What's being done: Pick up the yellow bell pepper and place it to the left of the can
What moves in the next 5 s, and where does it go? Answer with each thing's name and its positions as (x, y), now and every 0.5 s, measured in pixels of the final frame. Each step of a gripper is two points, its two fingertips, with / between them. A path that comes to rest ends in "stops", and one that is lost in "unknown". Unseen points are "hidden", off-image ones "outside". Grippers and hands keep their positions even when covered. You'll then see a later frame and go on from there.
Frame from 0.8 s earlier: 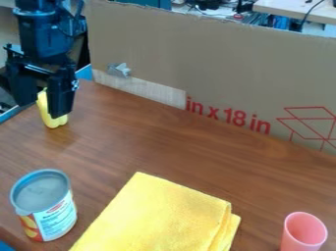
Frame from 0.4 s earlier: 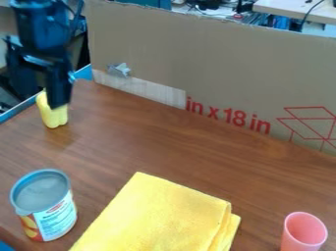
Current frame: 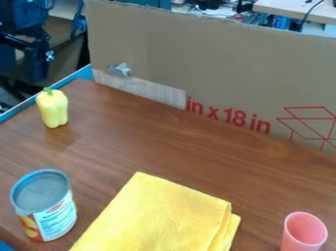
yellow bell pepper: (52, 108) (52, 108) (52, 108) (52, 109) (51, 109) (52, 111) (45, 119) (30, 134) (19, 147) (8, 161) (1, 170)
black robot gripper: (5, 71)/(36, 82) (2, 66)/(31, 77) (25, 91)/(46, 95) (29, 91)/(50, 97) (34, 91)/(54, 98) (41, 94)/(53, 98) (33, 101)/(42, 103) (17, 113)/(26, 115) (11, 126)/(17, 128) (4, 138)/(7, 141) (2, 140)/(9, 145)

